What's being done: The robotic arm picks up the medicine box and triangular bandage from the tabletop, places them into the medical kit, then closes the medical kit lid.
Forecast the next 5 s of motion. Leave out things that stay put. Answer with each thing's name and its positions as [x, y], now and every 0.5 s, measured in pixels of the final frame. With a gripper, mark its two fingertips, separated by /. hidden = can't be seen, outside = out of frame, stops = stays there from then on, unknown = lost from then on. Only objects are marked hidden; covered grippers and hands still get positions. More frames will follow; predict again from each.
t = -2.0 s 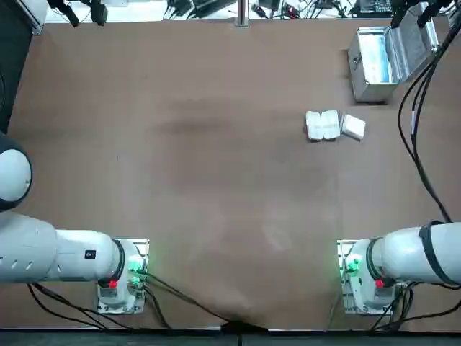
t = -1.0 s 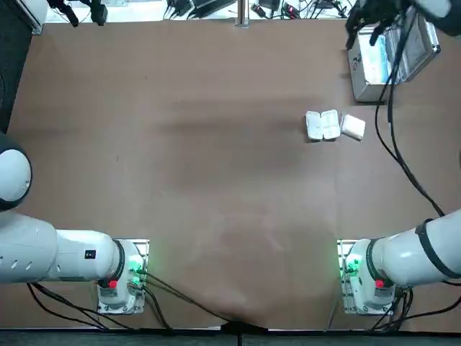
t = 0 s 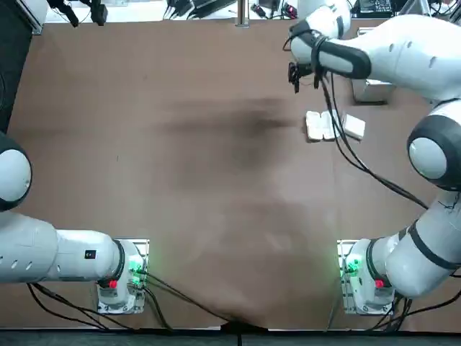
white plastic medicine box: [323, 125] [323, 125] [323, 125] [323, 125] [320, 123] [342, 89] [365, 55] [378, 58] [392, 61] [400, 64] [395, 66]
right gripper: [297, 92]/[316, 88] [298, 109]/[317, 104] [300, 125]/[318, 120] [305, 125]/[312, 123] [308, 112]/[314, 110] [332, 79]/[338, 76] [357, 45]/[362, 43] [369, 48]/[373, 46] [381, 52]/[385, 50] [388, 56]/[392, 53] [383, 61]/[388, 58]

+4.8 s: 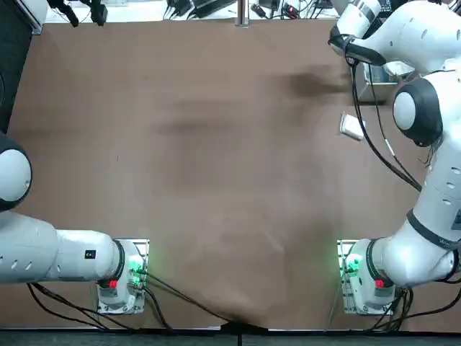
white plastic medicine box: [397, 66] [392, 68] [389, 68] [387, 69] [384, 69] stops
right gripper: [385, 59]/[389, 56] [380, 63]/[385, 61] [377, 65]/[386, 60] [375, 66]/[387, 59] [373, 67]/[388, 58] [374, 63]/[389, 54] [366, 66]/[382, 59] [349, 76]/[367, 70] [333, 86]/[351, 82] [328, 98]/[345, 97] [330, 109]/[345, 107]

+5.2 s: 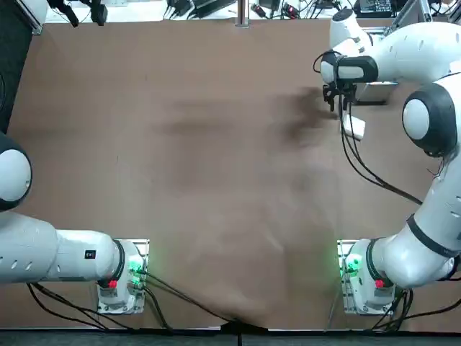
white triangular bandage packet: [353, 127] [353, 127] [353, 127] [353, 127] [354, 127] [353, 122] [354, 104] [365, 79] [376, 54] [384, 36] [383, 35]
right gripper: [332, 112]/[346, 110] [335, 115]/[347, 113] [338, 118]/[348, 115] [341, 119]/[347, 117] [342, 119]/[347, 118] [344, 112]/[348, 111] [350, 93]/[355, 92] [363, 68]/[368, 66] [377, 42]/[381, 41] [386, 25]/[390, 24] [386, 24]/[390, 23]

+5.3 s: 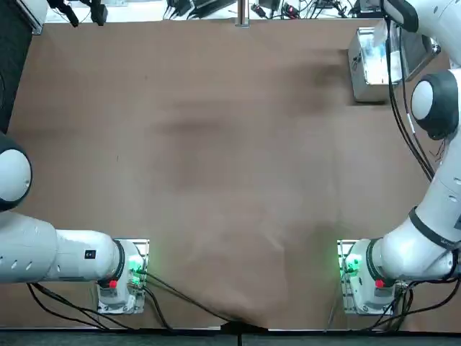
white triangular bandage packet: [382, 34] [382, 36] [385, 41] [393, 40] [391, 40] [391, 41] [390, 42] [387, 43] [382, 44] [377, 45] [377, 45]
right gripper: [386, 24]/[390, 22] [389, 27]/[393, 26] [393, 31]/[397, 30] [398, 30]/[403, 29] [396, 30]/[401, 29] [394, 31]/[399, 29] [391, 32]/[395, 30] [387, 32]/[394, 30] [386, 30]/[398, 27] [389, 28]/[405, 24] [411, 25]/[426, 22]

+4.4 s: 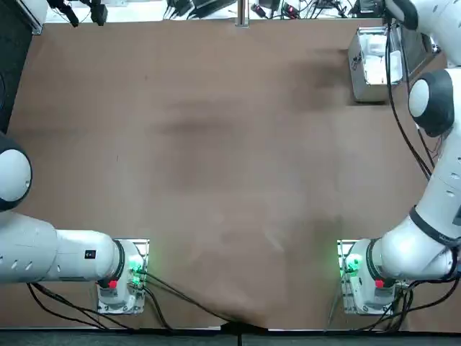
silver medical kit lid: [416, 40] [416, 40] [416, 40] [416, 40] [414, 39] [401, 42] [382, 50] stops
right gripper: [385, 28]/[401, 24] [407, 26]/[422, 22] [429, 23]/[443, 20] [439, 24]/[452, 21] [434, 27]/[446, 23] [419, 26]/[428, 21] [397, 22]/[406, 18] [388, 21]/[397, 17] [383, 16]/[395, 13] [377, 10]/[395, 7] [375, 6]/[397, 4]

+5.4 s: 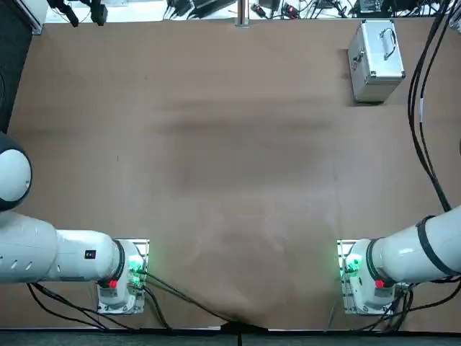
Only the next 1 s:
right gripper: [382, 12]/[408, 10] [394, 21]/[421, 20] [398, 32]/[426, 31]

